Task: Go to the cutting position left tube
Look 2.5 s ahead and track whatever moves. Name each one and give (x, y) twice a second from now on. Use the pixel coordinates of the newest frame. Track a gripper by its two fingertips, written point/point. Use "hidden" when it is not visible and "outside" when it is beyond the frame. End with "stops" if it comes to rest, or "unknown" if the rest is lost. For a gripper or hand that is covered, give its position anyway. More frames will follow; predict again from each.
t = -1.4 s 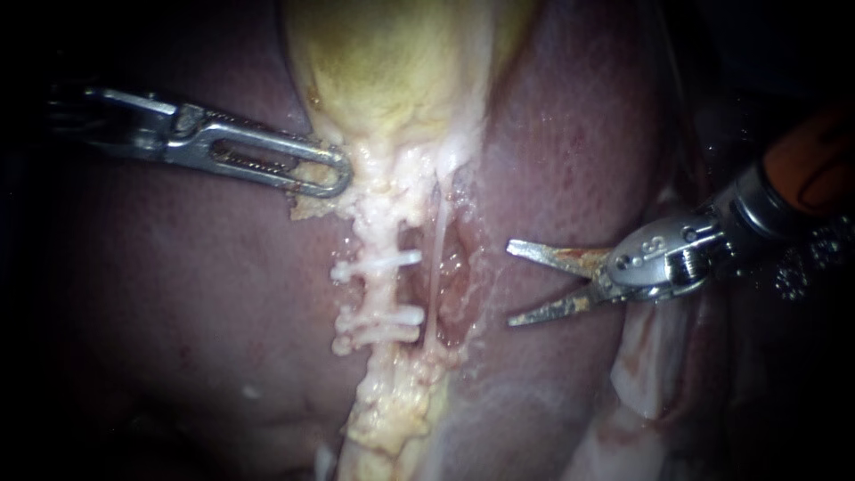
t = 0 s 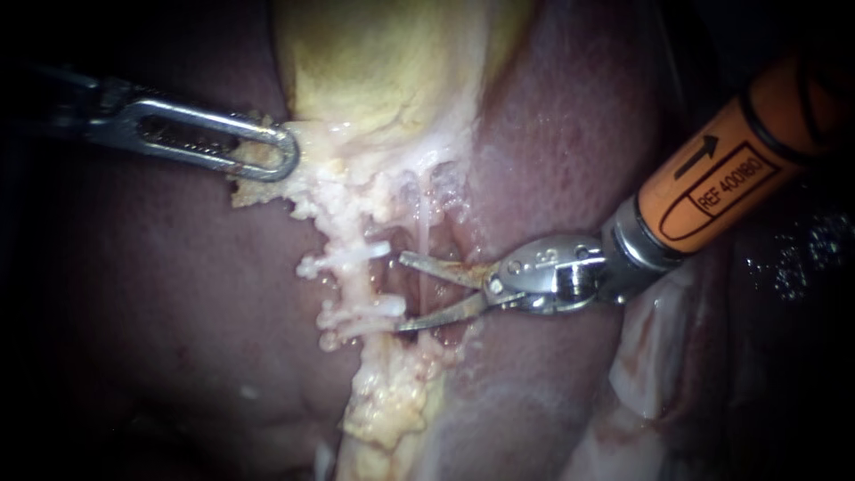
pale duct with white clips: (357, 281) (357, 281) (354, 282) (340, 287) (329, 292) (322, 295)
right gripper: (399, 257)/(395, 327) (392, 255)/(395, 324) (343, 266)/(348, 336) (276, 270)/(281, 337) (253, 277)/(256, 347) (239, 281)/(242, 353)

